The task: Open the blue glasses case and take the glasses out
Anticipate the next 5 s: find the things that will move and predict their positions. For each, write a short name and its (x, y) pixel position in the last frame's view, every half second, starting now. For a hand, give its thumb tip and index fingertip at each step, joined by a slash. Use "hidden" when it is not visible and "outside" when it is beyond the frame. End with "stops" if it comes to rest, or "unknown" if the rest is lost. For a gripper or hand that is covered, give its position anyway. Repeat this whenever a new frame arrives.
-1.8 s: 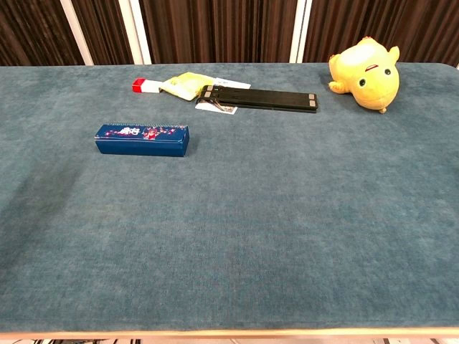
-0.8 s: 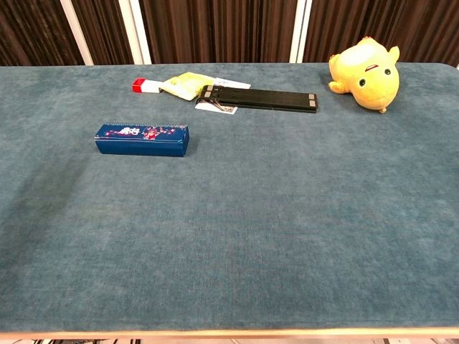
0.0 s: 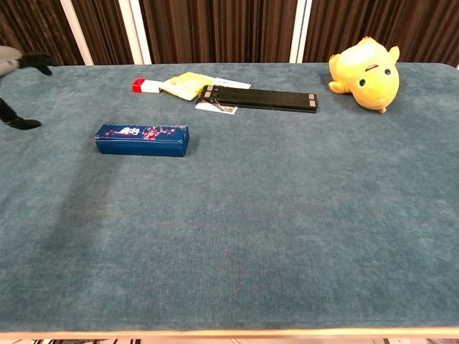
blue glasses case: (143, 140) (143, 140) (143, 140) (142, 139) (143, 139) (147, 134) (152, 128) (154, 125) (155, 125) (154, 126) (148, 130)
five-fingered robot hand: (41, 124)/(57, 64) (85, 135)/(105, 89) (99, 139)/(120, 96) (108, 140)/(128, 102) (109, 135)/(128, 103) (116, 130)/(133, 99) (129, 116)/(139, 78) (125, 112)/(134, 67) (100, 125)/(118, 80) (98, 148)/(118, 115) (99, 161)/(115, 133)

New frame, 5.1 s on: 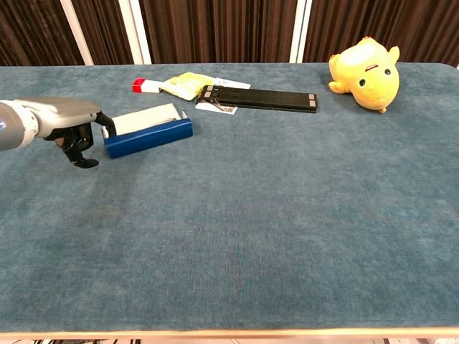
blue glasses case: (146, 130) (131, 161) (133, 170) (134, 173) (127, 183) (114, 200) (109, 205) stops
wire-rimmed glasses: (149, 131) (138, 154) (147, 161) (151, 164) (144, 171) (127, 183) (120, 186) stops
five-fingered robot hand: (98, 163)/(113, 135) (108, 204)/(133, 177) (138, 168)/(170, 131) (145, 158)/(177, 125) (124, 167)/(155, 143) (88, 181)/(118, 155) (97, 170)/(118, 147) (122, 163)/(133, 150) (122, 171)/(134, 159) (119, 170)/(128, 159) (118, 172)/(124, 161)

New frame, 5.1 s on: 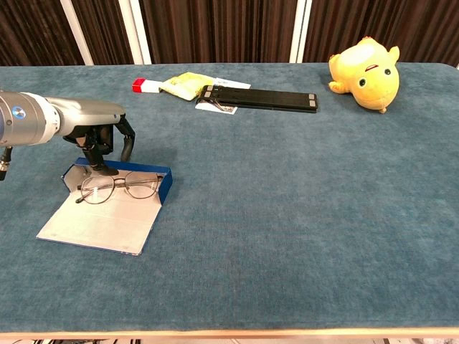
blue glasses case: (109, 206) (111, 193) (107, 175) (100, 173) stops
wire-rimmed glasses: (120, 187) (121, 176) (111, 163) (100, 174) (101, 174) (101, 173) (101, 173) (101, 173) (103, 172) (137, 172) (187, 174)
five-fingered robot hand: (118, 173)/(123, 161) (120, 161)/(123, 150) (109, 144)/(111, 132) (103, 144)/(103, 132) (103, 149)/(110, 128) (94, 158)/(98, 147) (96, 161)/(97, 154) (102, 168)/(103, 162) (105, 168)/(105, 164) (136, 168)/(136, 164) (187, 172)/(189, 167)

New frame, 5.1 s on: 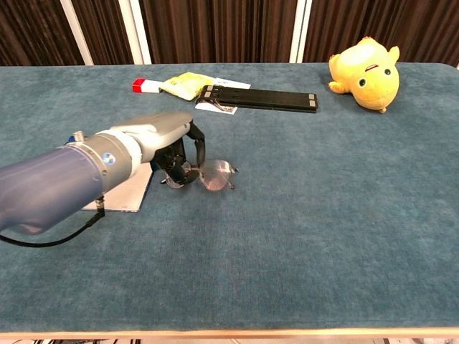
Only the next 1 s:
wire-rimmed glasses: (198, 175) (203, 183) (203, 183)
five-fingered robot hand: (198, 173)/(200, 168) (187, 168)/(196, 139) (3, 102)/(11, 87)

